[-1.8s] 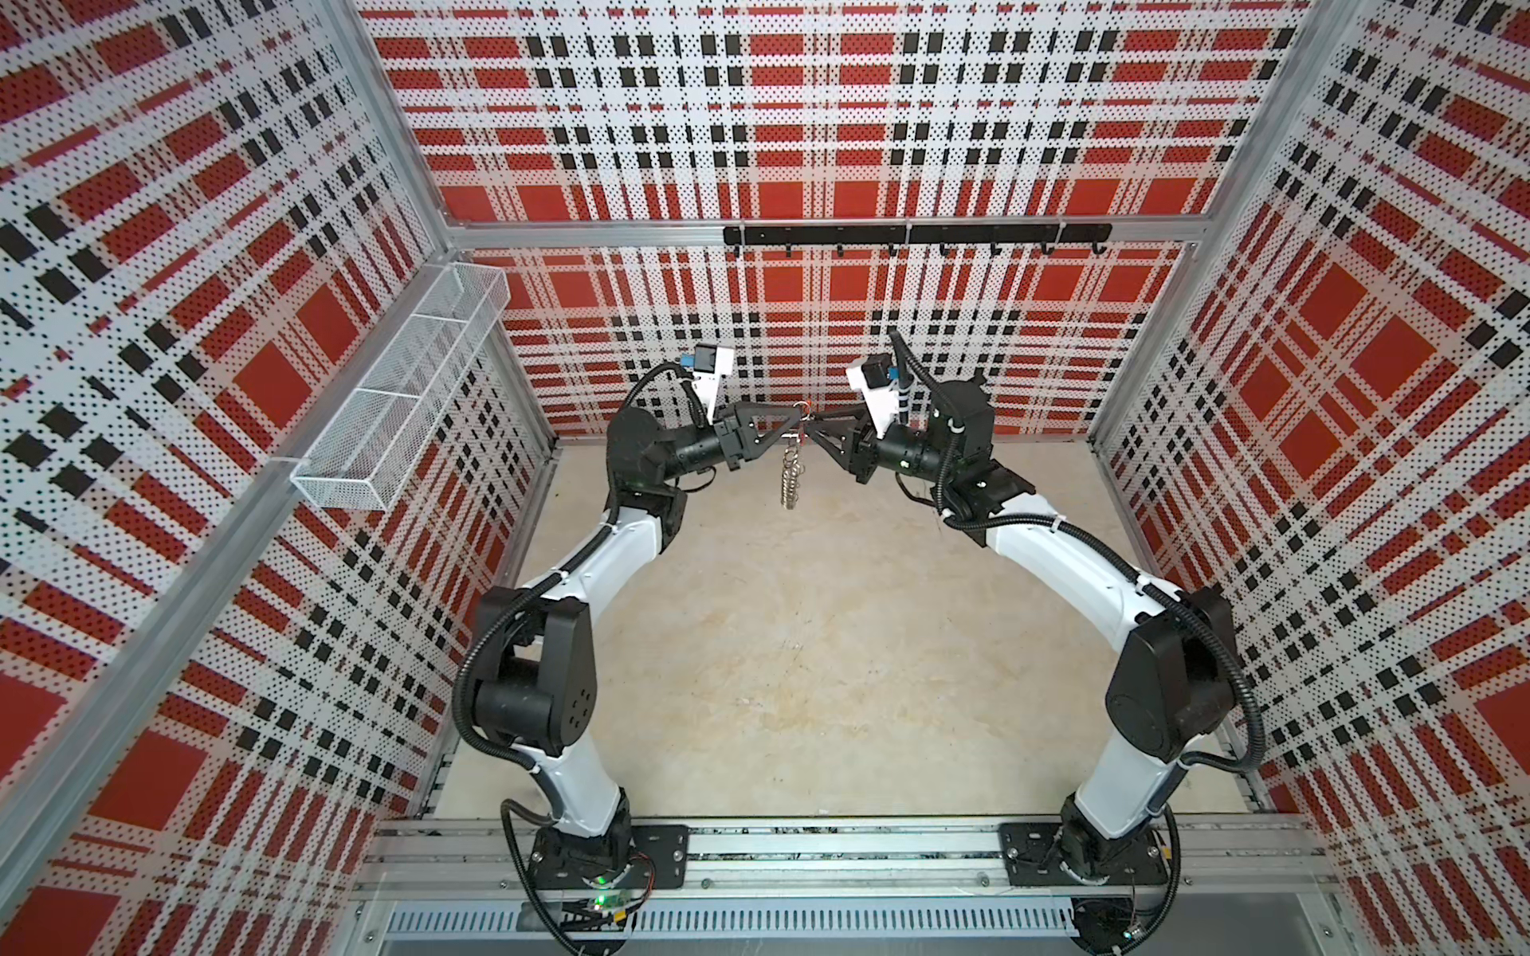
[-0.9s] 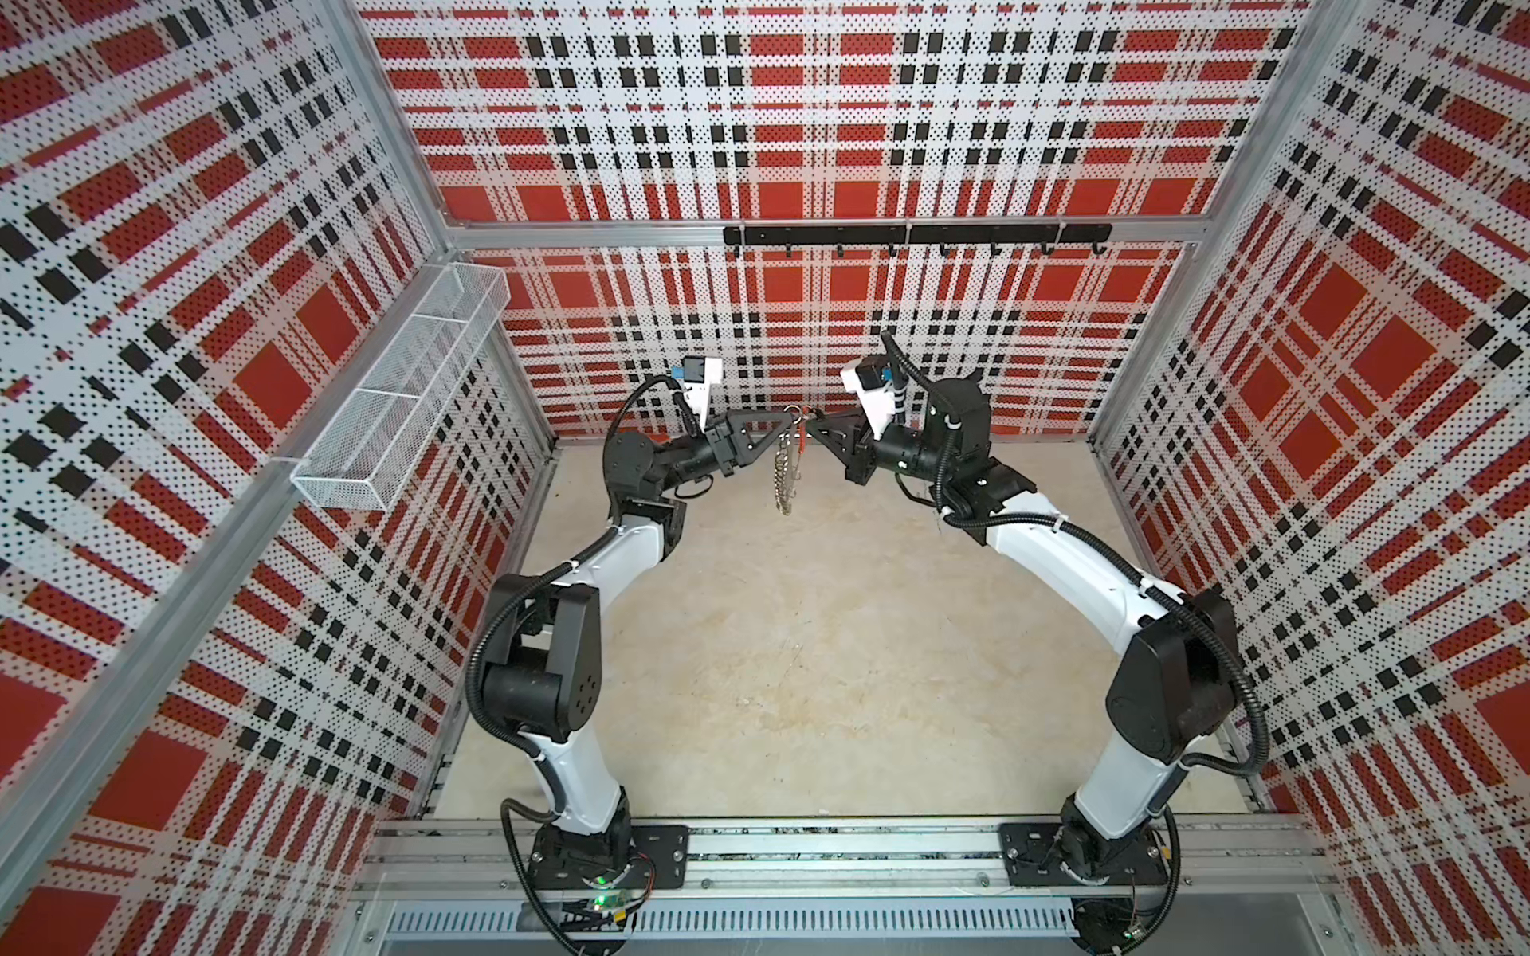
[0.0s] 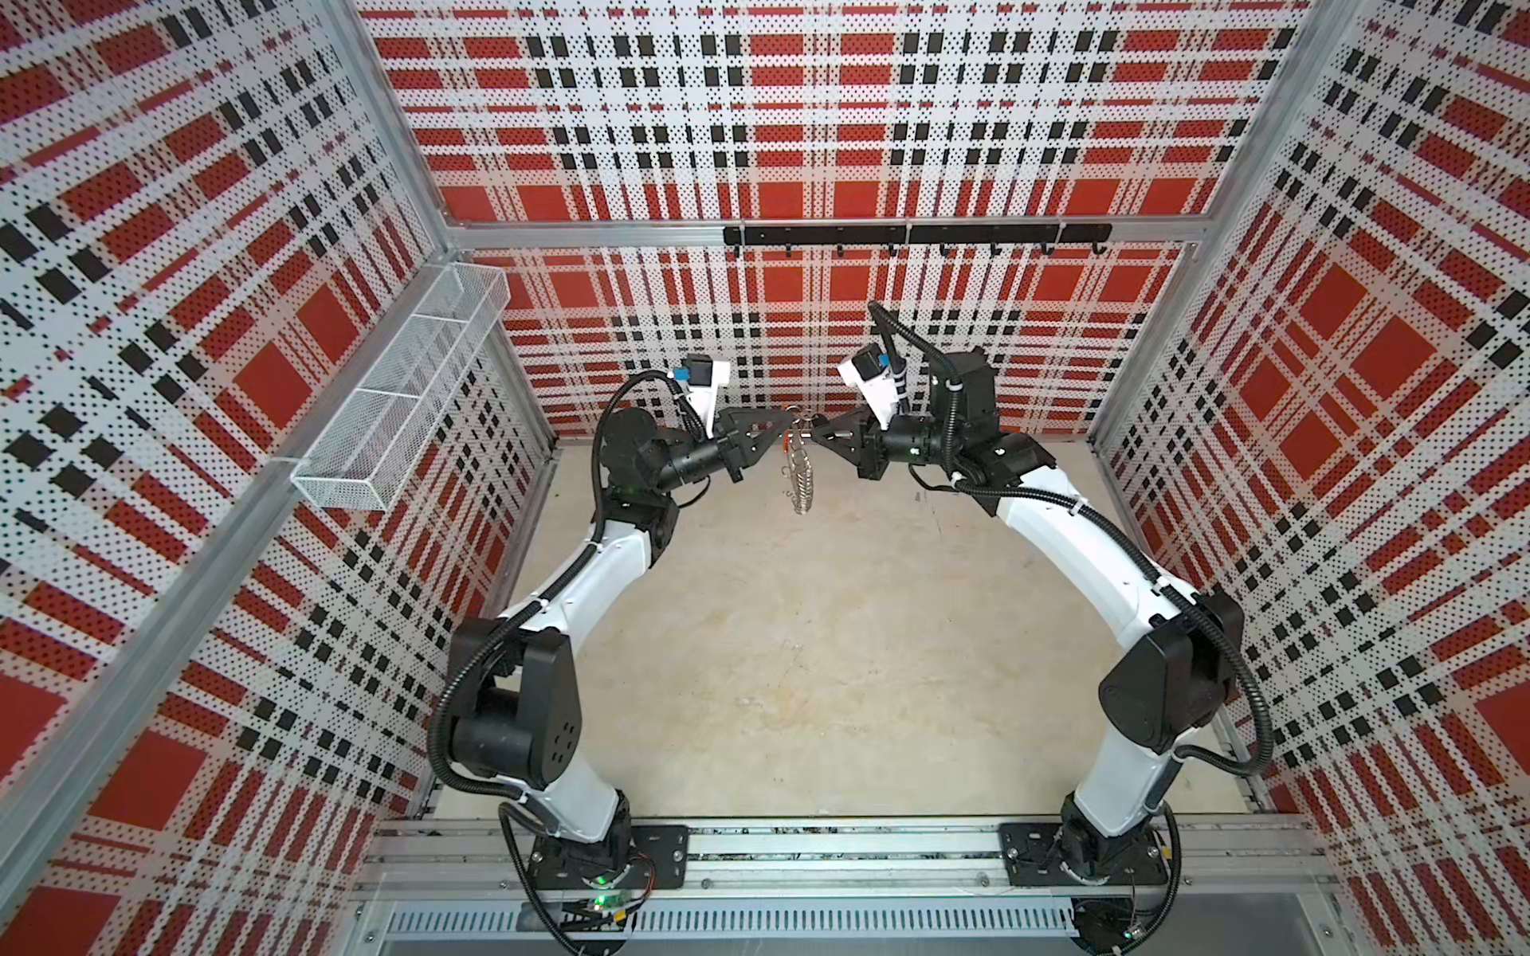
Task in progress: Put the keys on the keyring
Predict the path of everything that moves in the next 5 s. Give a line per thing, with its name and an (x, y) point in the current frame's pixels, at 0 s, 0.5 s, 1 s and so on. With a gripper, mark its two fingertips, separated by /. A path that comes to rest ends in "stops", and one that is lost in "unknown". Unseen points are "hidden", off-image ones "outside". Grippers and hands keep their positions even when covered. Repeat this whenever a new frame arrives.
robot's right gripper: (817, 431)/(818, 430) (814, 429)/(815, 428) (810, 427)/(811, 426) (800, 437)/(802, 436) (789, 446)/(794, 439) (836, 419)/(845, 408) (816, 391)/(820, 382) (801, 400)/(803, 395) (801, 399)/(802, 393) (792, 399)/(793, 398) (806, 390)/(807, 389)

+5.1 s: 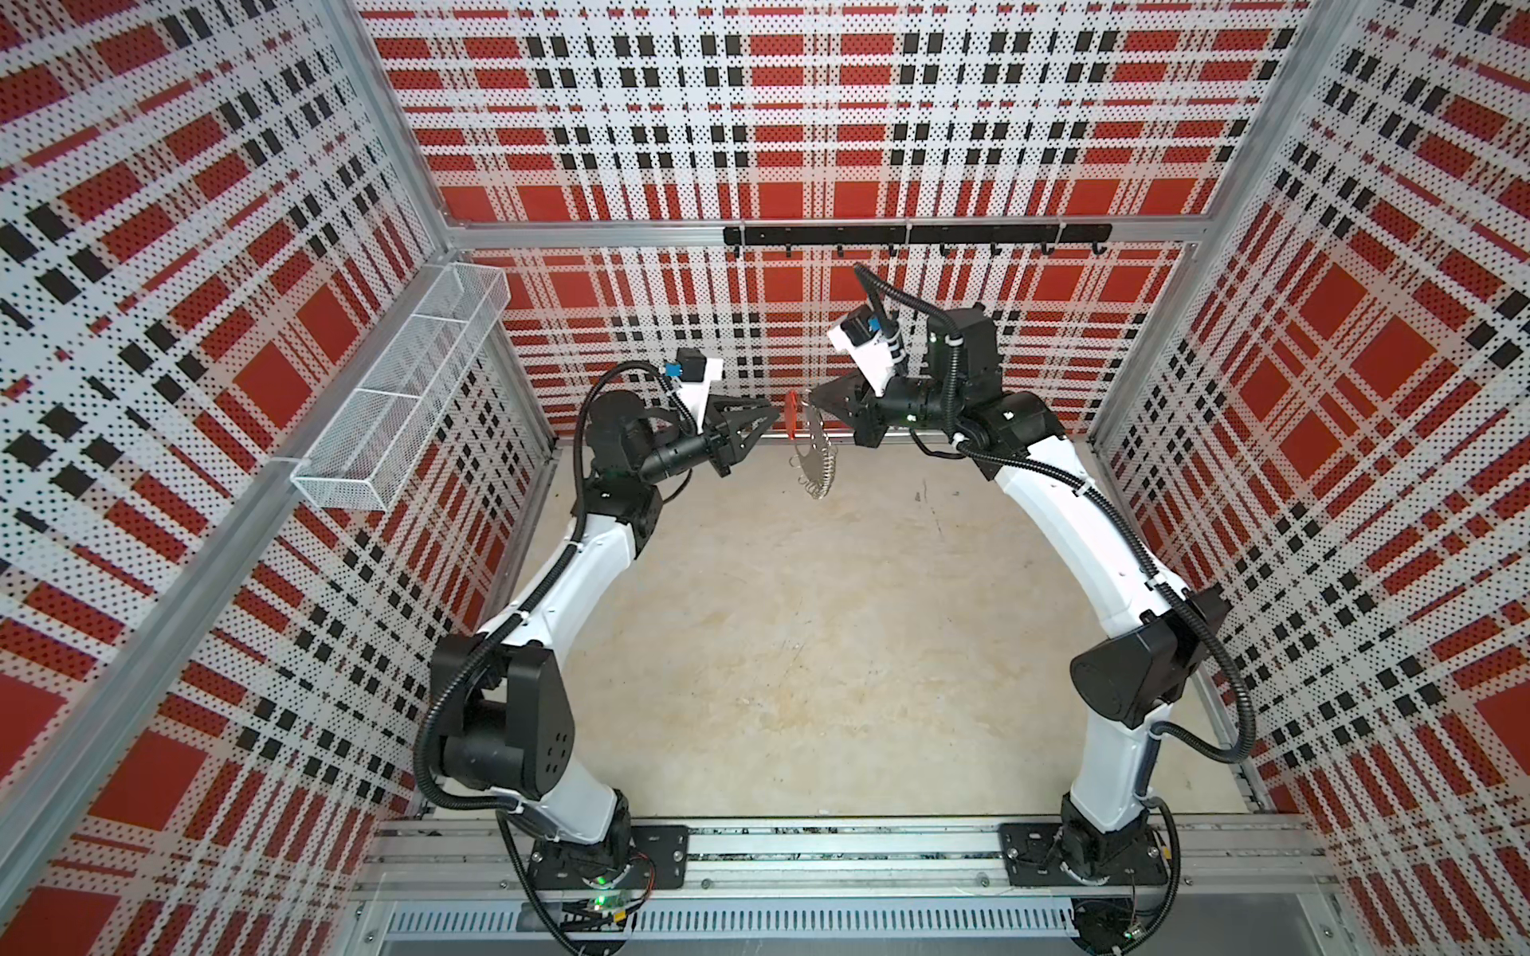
metal keyring holder with red handle: (810, 447) (799, 488) (796, 480) (796, 479) (799, 483) (794, 480) (808, 452) (791, 450) (789, 437) stops
robot's left gripper: (768, 404)/(777, 413) (783, 416)/(790, 427) (789, 416)/(794, 426) (791, 425)/(795, 431) (793, 424)/(796, 429) (797, 425)/(798, 425) (795, 408)/(795, 408) (789, 392)/(789, 392) (789, 383)/(789, 383) stops
robot's right gripper: (811, 397)/(811, 396) (810, 430)/(811, 429) (804, 434)/(804, 433) (802, 427)/(803, 425) (801, 427)/(801, 425) (802, 423)/(803, 422) (842, 402)/(853, 390) (816, 405)/(825, 390) (801, 410)/(805, 400) (793, 405)/(794, 403) (779, 409)/(780, 406)

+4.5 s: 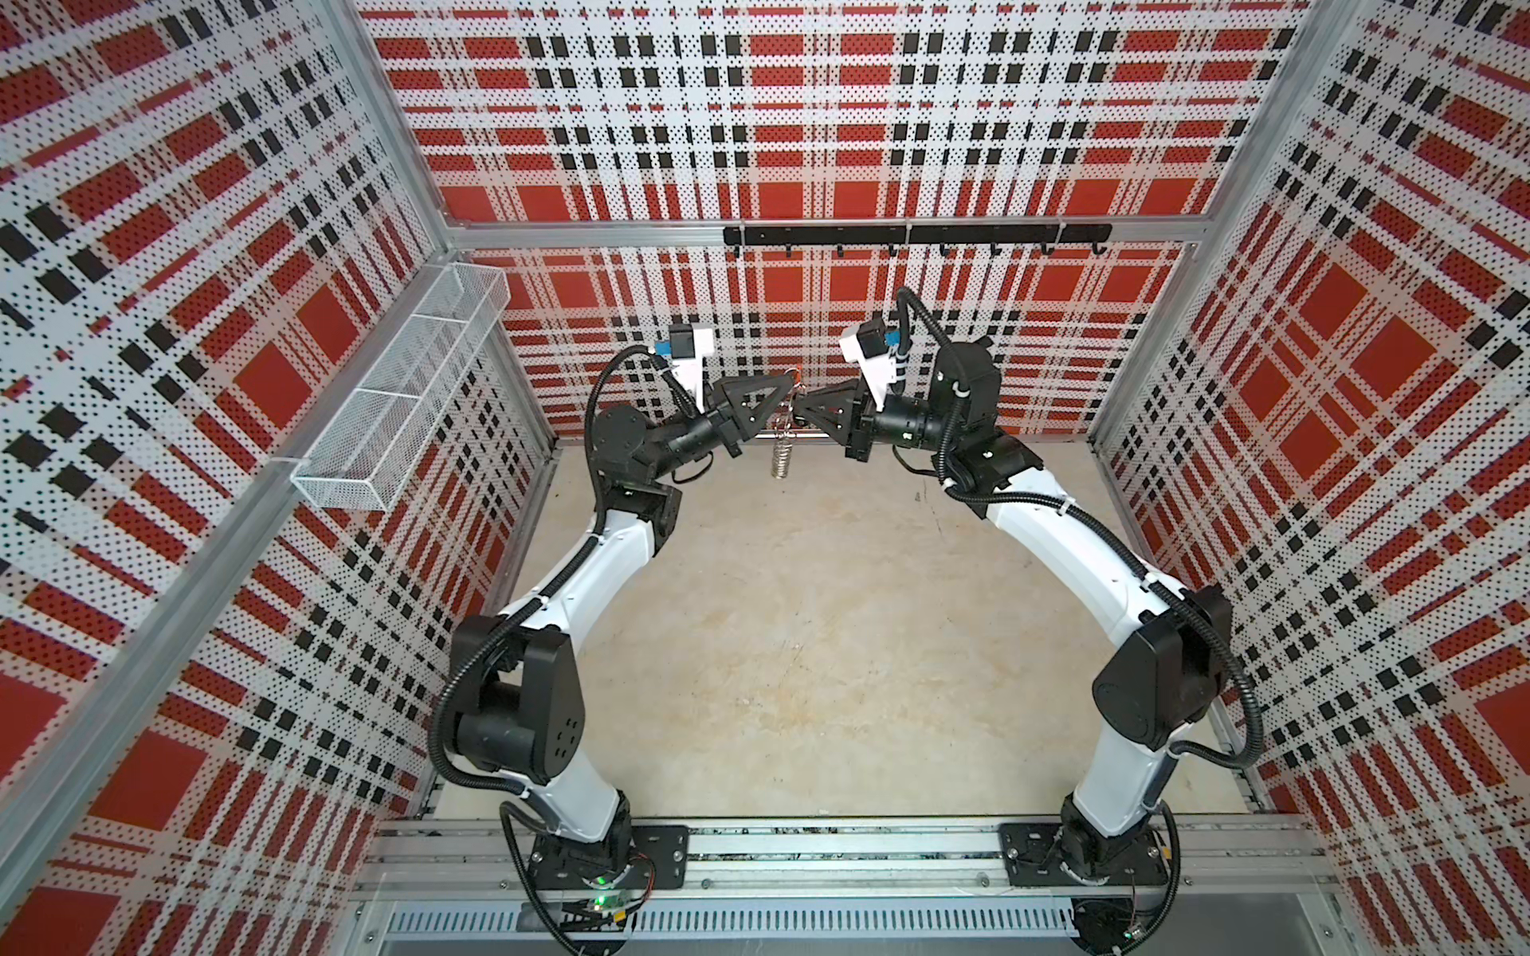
metal keyring holder with red handle: (782, 430) (787, 434) (792, 437) (798, 440) (807, 443) (814, 456) (810, 445) stops
robot's right gripper: (793, 405)/(794, 403) (779, 409)/(780, 406) (779, 408)/(782, 403) (817, 406)/(827, 392) (824, 388)/(833, 372) (811, 378)/(814, 371) (815, 391)/(820, 383) (820, 384)/(827, 374) (810, 394)/(813, 389) stops

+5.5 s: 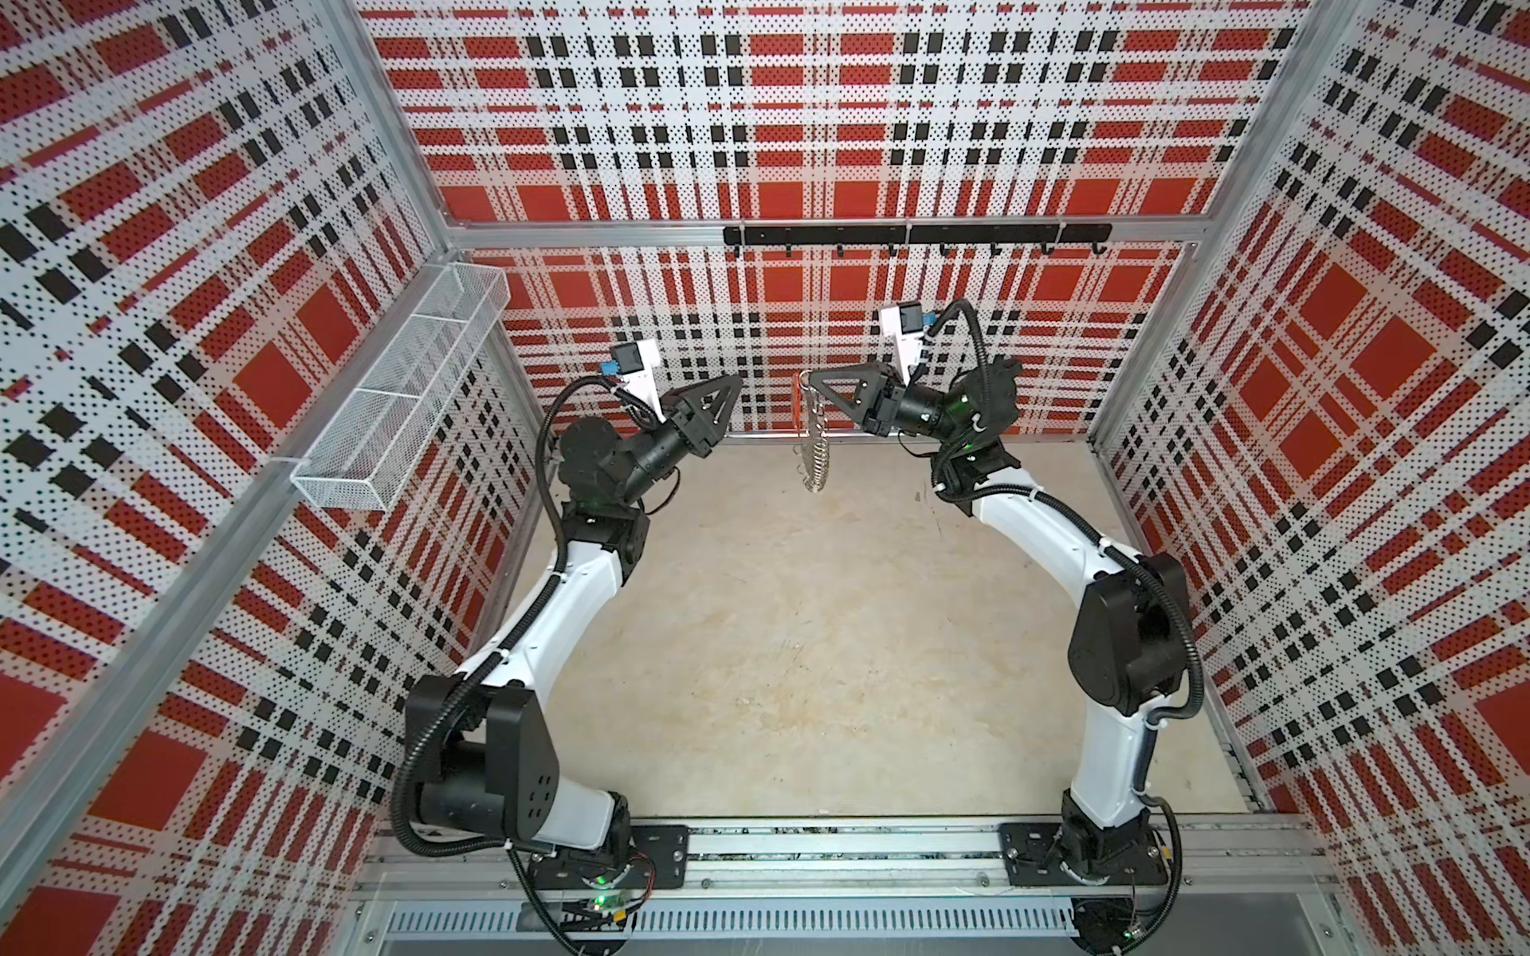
metal keyring holder with red handle: (813, 435) (798, 447) (795, 451) (803, 450) (802, 448) (794, 447) (805, 453) (814, 456) stops
robot's left gripper: (729, 379)/(739, 380) (779, 388)/(787, 391) (796, 393)/(797, 393) (803, 402)/(803, 402) (804, 397)/(804, 397) (806, 398)/(806, 399) (808, 403)/(808, 403) (809, 415)/(809, 416) (816, 419)/(816, 420) (819, 415)/(820, 415) (826, 412)/(826, 412)
robot's right gripper: (811, 377)/(811, 376) (799, 384)/(799, 384) (798, 386)/(798, 386) (823, 396)/(827, 388) (805, 430)/(811, 417) (807, 425)/(810, 420) (816, 423)/(818, 421) (827, 417)/(828, 415) stops

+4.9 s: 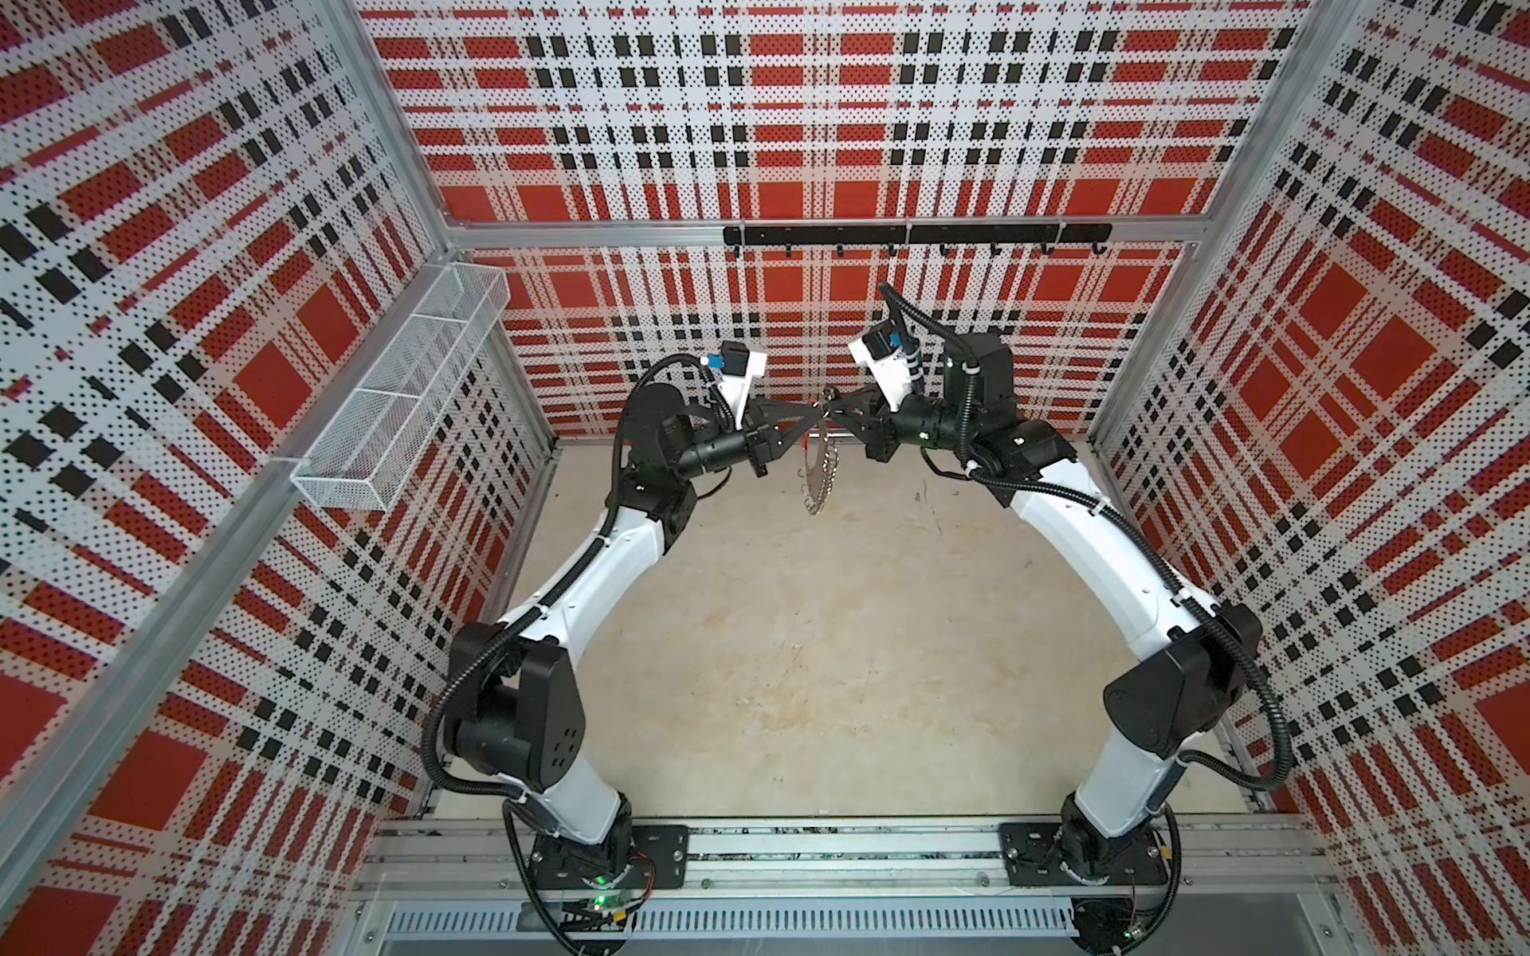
metal keyring holder with red handle: (820, 464) (826, 472) (830, 481) (830, 482) (827, 483) (830, 488) (832, 500) (834, 504) (833, 496) stops
robot's left gripper: (822, 415)/(822, 415) (830, 429)/(830, 430) (830, 434)/(830, 434) (830, 438)/(831, 439) (830, 441)/(831, 441) (830, 444)/(830, 445) (833, 454)/(834, 454) (837, 470)/(837, 470) (836, 458)/(836, 458) stops
robot's right gripper: (824, 409)/(825, 407) (827, 418)/(839, 406) (826, 422)/(840, 408) (822, 426)/(839, 411) (825, 425)/(853, 404) (840, 403)/(869, 386) (861, 413)/(891, 401) (857, 455)/(864, 451) (849, 454)/(851, 453) (850, 458)/(855, 457) (842, 437)/(847, 435)

